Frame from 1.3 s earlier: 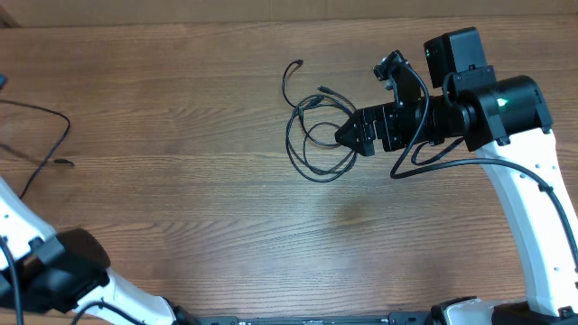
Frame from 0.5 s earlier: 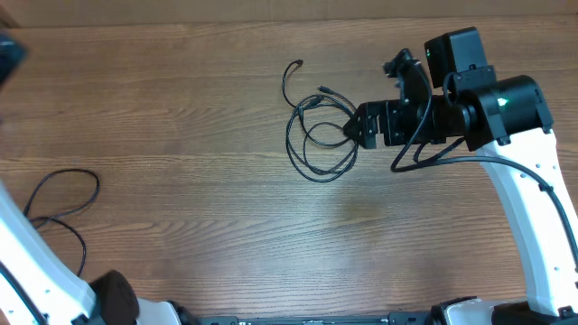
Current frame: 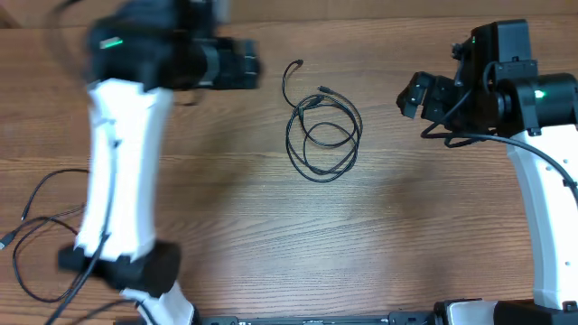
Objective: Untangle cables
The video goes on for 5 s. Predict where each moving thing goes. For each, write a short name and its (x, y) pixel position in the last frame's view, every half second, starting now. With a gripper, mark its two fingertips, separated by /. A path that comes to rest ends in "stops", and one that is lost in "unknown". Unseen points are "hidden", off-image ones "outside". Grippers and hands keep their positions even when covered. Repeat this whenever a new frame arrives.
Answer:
long silver-tipped black cable: (318, 128) (318, 128) (318, 128) (318, 128) (318, 128) (312, 131) (309, 113) (289, 92) (285, 102) (281, 111) (264, 116)
short black cable: (325, 138) (325, 138) (325, 138) (325, 138) (323, 140) (310, 153) (305, 143) (278, 110) (273, 120) (268, 129) (256, 142)
robot's left gripper: (222, 74)/(267, 71) (310, 105)/(346, 98) (303, 136)/(330, 124) (305, 137)/(306, 136) (311, 119)/(311, 119) (317, 61)/(318, 61) (285, 2)/(285, 2) outside outside (244, 10)/(244, 10) (233, 8)/(233, 7)
robot's right gripper: (403, 102)/(449, 119) (411, 103)/(457, 121) (411, 105)/(458, 123) (411, 107)/(459, 124) (409, 109)/(456, 127) (394, 107)/(438, 121) (354, 124)/(393, 131) (330, 123)/(371, 129) (321, 130)/(361, 133) (315, 128)/(354, 131) (295, 125)/(332, 133)

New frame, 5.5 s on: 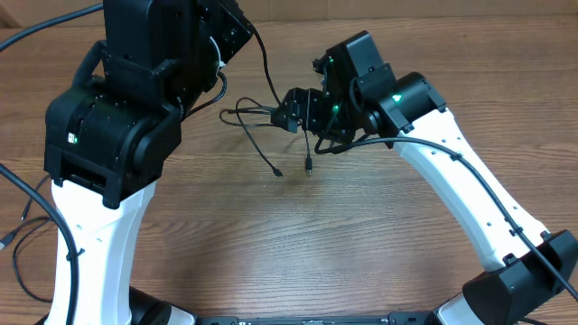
long silver-tipped black cable: (265, 104) (262, 99) (228, 116) (195, 132) (246, 153) (287, 142) (280, 146) (269, 153) stops
short black cable: (260, 129) (256, 123) (226, 155) (196, 188) (244, 196) (288, 167) (290, 162) (289, 164) stops
robot's left gripper: (229, 4)/(229, 4) (230, 1)/(230, 1) outside (103, 2)/(103, 2) outside (264, 46)/(264, 46) (239, 80)/(261, 74) (229, 85)/(274, 89) (288, 139)/(309, 154) (290, 168)/(304, 181) (294, 177)/(297, 181)
robot's right gripper: (276, 120)/(312, 129) (273, 102)/(300, 110) (280, 103)/(306, 111) (282, 108)/(310, 115) (275, 154)/(301, 145) (296, 148)/(320, 139) (314, 135)/(345, 133) (336, 129)/(371, 132) (381, 124)/(418, 134) stops

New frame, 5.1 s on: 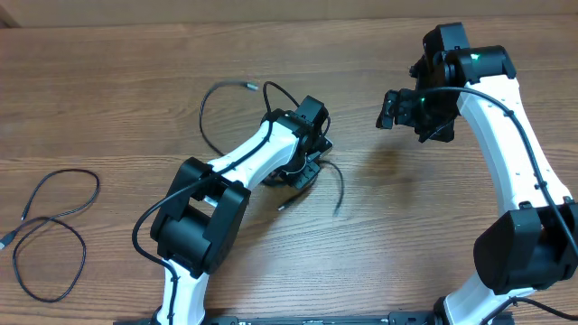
long silver-tipped black cable: (269, 149) (275, 134) (300, 119) (303, 90) (287, 86) (286, 86) (285, 86) (283, 84) (285, 83) (292, 87) (311, 88)
short black cable: (287, 168) (280, 153) (298, 137) (309, 107) (285, 101) (285, 99) (284, 98) (284, 97) (289, 97) (305, 93) (315, 96)
robot's left gripper: (295, 178)/(296, 179) (302, 146)/(302, 146) (317, 118)/(317, 118) (312, 83)/(312, 83) (291, 75)/(292, 75) (307, 64)/(307, 64) (286, 79)/(286, 79) (287, 74)/(287, 73) (291, 64)/(291, 64) (302, 62)/(302, 62) (301, 59)/(301, 58)
robot's right gripper: (381, 125)/(419, 135) (377, 127)/(414, 136) (345, 114)/(369, 122) (349, 100)/(376, 111) (307, 110)/(329, 111) (294, 93)/(320, 96) (295, 86)/(320, 89) (294, 83)/(318, 86) (291, 81)/(316, 88) (313, 81)/(337, 94) (383, 93)/(407, 108)

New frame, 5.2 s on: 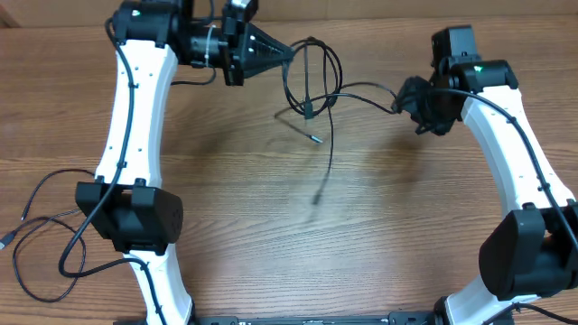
long silver-tipped black cable: (321, 87) (323, 86) (304, 97) (284, 108) (286, 131) (288, 153) (291, 171) (295, 180) (298, 185) stops
short black cable: (316, 99) (300, 83) (268, 102) (237, 122) (245, 125) (253, 129) (275, 150) (316, 192) (336, 213) stops
robot's left gripper: (289, 52)/(289, 51) (242, 42)/(242, 42) (169, 64)/(170, 64) (138, 74)/(138, 74) (144, 71)/(144, 71) (228, 61)/(229, 61) (276, 84)/(276, 84) (296, 118)/(326, 127) (260, 125)/(289, 135) (244, 152)/(274, 156) (237, 192)/(257, 186)
robot's right gripper: (397, 109)/(421, 123) (414, 132)/(439, 145) (457, 150)/(481, 168) (475, 154)/(497, 174) (476, 146)/(495, 169) (421, 119)/(438, 132) (391, 125)/(411, 133) (399, 128)/(424, 137) (402, 131)/(434, 142) (404, 133)/(439, 146) (404, 136)/(439, 149)

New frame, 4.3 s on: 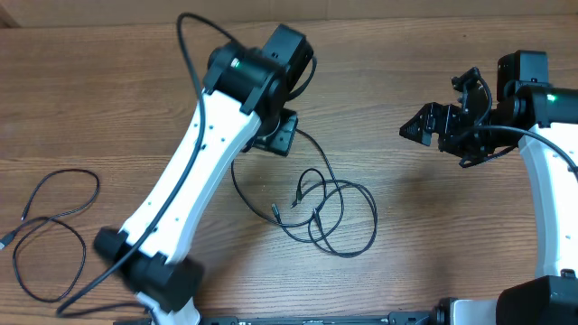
long silver-tipped black cable: (298, 185) (298, 185) (298, 185) (298, 185) (298, 185) (298, 183) (308, 162) (314, 140) (303, 50) (321, 68) (181, 74)
short black cable: (336, 213) (336, 213) (336, 213) (336, 213) (336, 213) (336, 213) (333, 210) (326, 204) (275, 121) (278, 110) (278, 110)
robot's left gripper: (246, 136)/(277, 144) (247, 184)/(268, 182) (229, 193)/(248, 185) (233, 200)/(250, 192) (237, 203)/(251, 196) (246, 195)/(247, 195) (266, 121)/(266, 121) (292, 60)/(292, 60) outside outside outside
robot's right gripper: (404, 133)/(438, 145) (404, 135)/(439, 148) (404, 136)/(439, 149) (404, 137)/(439, 150) (404, 138)/(439, 151) (404, 137)/(439, 151) (401, 134)/(435, 148) (384, 138)/(419, 149) (363, 140)/(398, 148) (352, 126)/(384, 136) (352, 127)/(385, 138)

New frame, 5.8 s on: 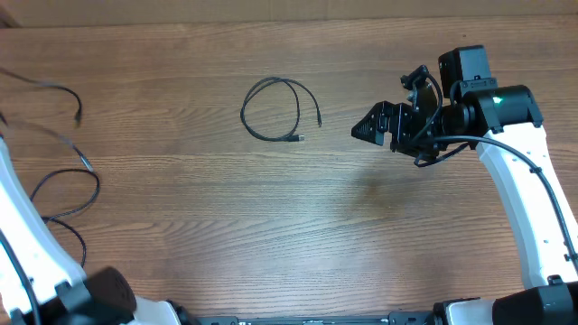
long silver-tipped black cable: (36, 113) (36, 135) (36, 147) stops
short black cable: (278, 110) (278, 110) (278, 110) (278, 110) (278, 110) (278, 110) (277, 111) (275, 113) (209, 124) (142, 135) (88, 144)
robot's left gripper: outside outside/(7, 64) (47, 58)/(85, 30) (216, 78)/(246, 71) (237, 119)/(263, 107) (241, 133)/(254, 127) (242, 131)/(252, 127) (242, 128)/(242, 128) (73, 64)/(73, 64) (34, 117)/(56, 86) (42, 108)/(74, 67)
robot's right gripper: (356, 134)/(390, 146) (358, 136)/(393, 148) (359, 136)/(395, 148) (369, 141)/(408, 154) (370, 145)/(411, 158) (370, 146)/(411, 159) (370, 147)/(411, 159) (370, 147)/(411, 159) (370, 147)/(411, 160) (370, 148)/(412, 161) (367, 145)/(406, 154)

